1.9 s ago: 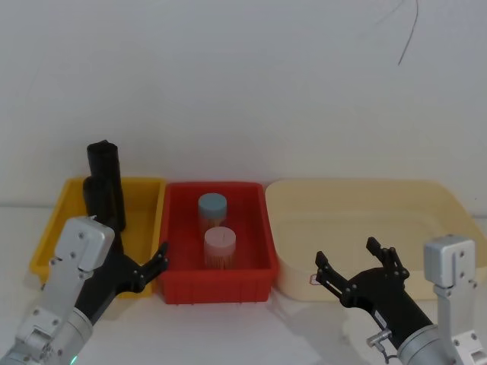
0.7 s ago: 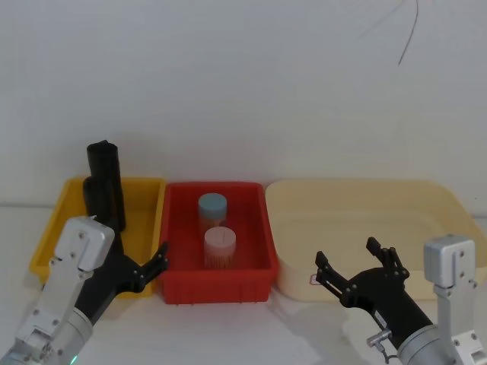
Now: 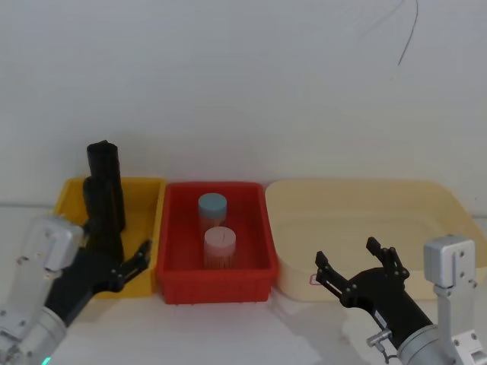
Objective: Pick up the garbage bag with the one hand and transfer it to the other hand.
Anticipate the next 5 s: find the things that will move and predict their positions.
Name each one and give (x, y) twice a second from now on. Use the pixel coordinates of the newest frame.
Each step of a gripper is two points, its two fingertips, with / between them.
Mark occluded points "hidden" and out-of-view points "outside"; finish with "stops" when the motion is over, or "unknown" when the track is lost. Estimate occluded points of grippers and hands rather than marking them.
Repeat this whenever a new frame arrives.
black garbage bag roll: (103, 224) (103, 224) (103, 224) (103, 224) (104, 222) (107, 218) (117, 203) (146, 163) (179, 157) (206, 172) (224, 182)
robot's left gripper: (95, 219)/(145, 243) (61, 211)/(111, 232) (58, 200)/(106, 217) (75, 192)/(122, 207) (90, 186)/(128, 199) (101, 187)/(123, 195) (112, 167)/(131, 174) (138, 117)/(156, 124) (177, 115)/(193, 124) (202, 132)/(219, 141) (219, 142)/(235, 151)
robot's right gripper: (320, 256)/(369, 242) (320, 256)/(369, 242) (320, 256)/(369, 242) (320, 256)/(369, 242) (320, 256)/(369, 242) (320, 256)/(369, 241) (310, 234)/(356, 214) (292, 201)/(335, 172) (271, 211)/(309, 175) (266, 225)/(303, 185) (253, 222)/(293, 183)

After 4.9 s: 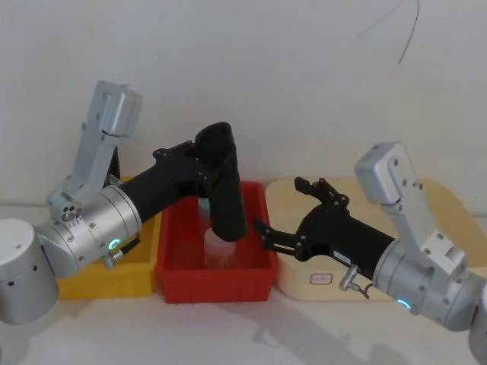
black garbage bag roll: (222, 182) (232, 184) (243, 186) (254, 189) (258, 191) (262, 194) (263, 196) (259, 199) (266, 198) (291, 182) (316, 174)
robot's left gripper: (217, 141)/(233, 150) (226, 143)/(243, 151) (240, 146)/(258, 154) (247, 151)/(264, 159) (250, 153)/(268, 161) (257, 156)/(275, 164) (256, 156)/(274, 164) (255, 155)/(275, 163) (246, 150)/(286, 167) (221, 137)/(268, 153) (169, 131)/(214, 143)
robot's right gripper: (255, 222)/(295, 183) (239, 223)/(280, 186) (239, 220)/(280, 185) (248, 211)/(290, 179) (243, 213)/(285, 182) (233, 213)/(274, 181) (232, 211)/(268, 182) (237, 206)/(260, 187) (244, 204)/(267, 186) (265, 190)/(288, 173) (300, 171)/(321, 155)

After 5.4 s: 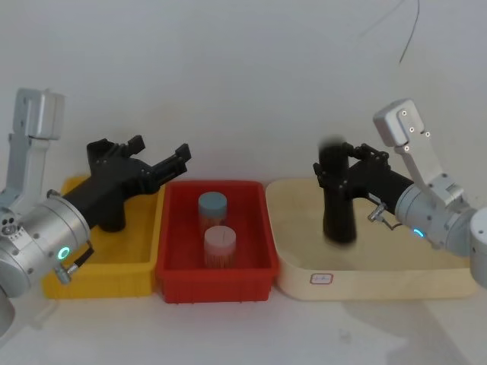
black garbage bag roll: (337, 192) (355, 211) (373, 230) (384, 241) stops
robot's left gripper: (141, 139)/(186, 149) (128, 142)/(173, 152) (124, 142)/(170, 152) (108, 153)/(154, 161) (74, 171)/(121, 177) (63, 177)/(111, 182) (60, 179)/(108, 184) stops
robot's right gripper: (318, 167)/(344, 148) (323, 170)/(360, 142) (325, 169)/(362, 141) (300, 181)/(334, 151) (254, 205)/(283, 172) (226, 215)/(253, 181) (210, 234)/(235, 201) (205, 240)/(230, 208) (203, 246)/(227, 214) (203, 249)/(222, 223) (203, 242)/(219, 221)

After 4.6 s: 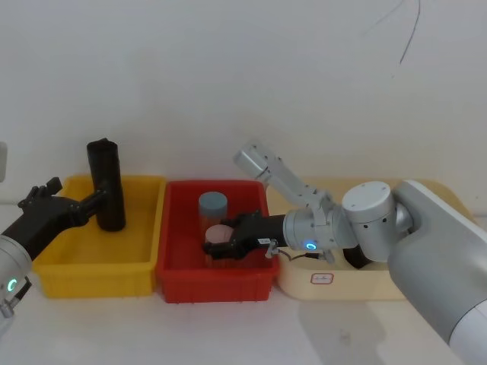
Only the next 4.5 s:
pink-lidded toothpick jar: (220, 248) (219, 240) (235, 192) (279, 159) (323, 206) (333, 214) (334, 212) stops
robot's right gripper: (203, 248)/(221, 225) (204, 236)/(220, 216) (220, 183)/(239, 163) (266, 150)/(288, 132) (286, 155)/(320, 131) (279, 149)/(315, 125) (236, 170)/(274, 147) (208, 193)/(248, 169) (200, 199)/(241, 175) (197, 201)/(239, 177)

